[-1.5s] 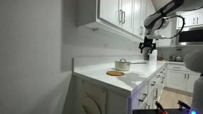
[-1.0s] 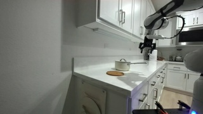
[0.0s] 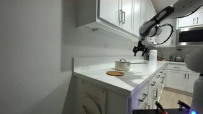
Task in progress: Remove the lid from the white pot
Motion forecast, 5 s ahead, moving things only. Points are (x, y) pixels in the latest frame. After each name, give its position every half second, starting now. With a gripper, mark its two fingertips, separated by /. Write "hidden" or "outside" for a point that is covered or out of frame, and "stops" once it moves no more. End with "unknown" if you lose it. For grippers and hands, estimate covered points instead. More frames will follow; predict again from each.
gripper: (142, 56)/(135, 56) (138, 57)/(131, 57) (134, 55)/(128, 55) (130, 55)/(125, 56) (128, 56)/(123, 57) (127, 57)/(122, 58) (126, 58)/(121, 58) (127, 57)/(121, 57) (127, 58)/(122, 59) (126, 60)/(121, 61) (124, 60)/(122, 61)

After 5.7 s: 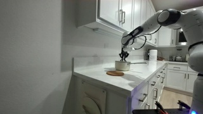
white pot lid with metal handle: (123, 60) (124, 58) (125, 56) (127, 55) (126, 56) (126, 57) (126, 59) (124, 61) (122, 63) (120, 65) (118, 66)
gripper: (124, 60)/(123, 61) (125, 58)/(123, 58) (127, 55)/(126, 55) (128, 54)/(126, 55) (127, 56)/(126, 56) (125, 58)/(124, 59) (126, 59)/(125, 59) (126, 61)/(126, 61) (123, 63)/(122, 63) (120, 65)/(120, 65) (118, 66)/(117, 67)

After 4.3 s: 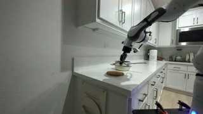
white pot lid with metal handle: (121, 64) (119, 66) (116, 67) (115, 68) (115, 70) (115, 71) stops
gripper: (121, 64)/(120, 64) (119, 66)/(118, 66) (117, 67)/(116, 67) (116, 68)/(115, 68) (116, 69)/(115, 69) (115, 70)/(115, 70) (115, 70)/(114, 71) (115, 70)/(114, 70) (116, 66)/(113, 68) (118, 61)/(114, 62) (121, 54)/(117, 55)

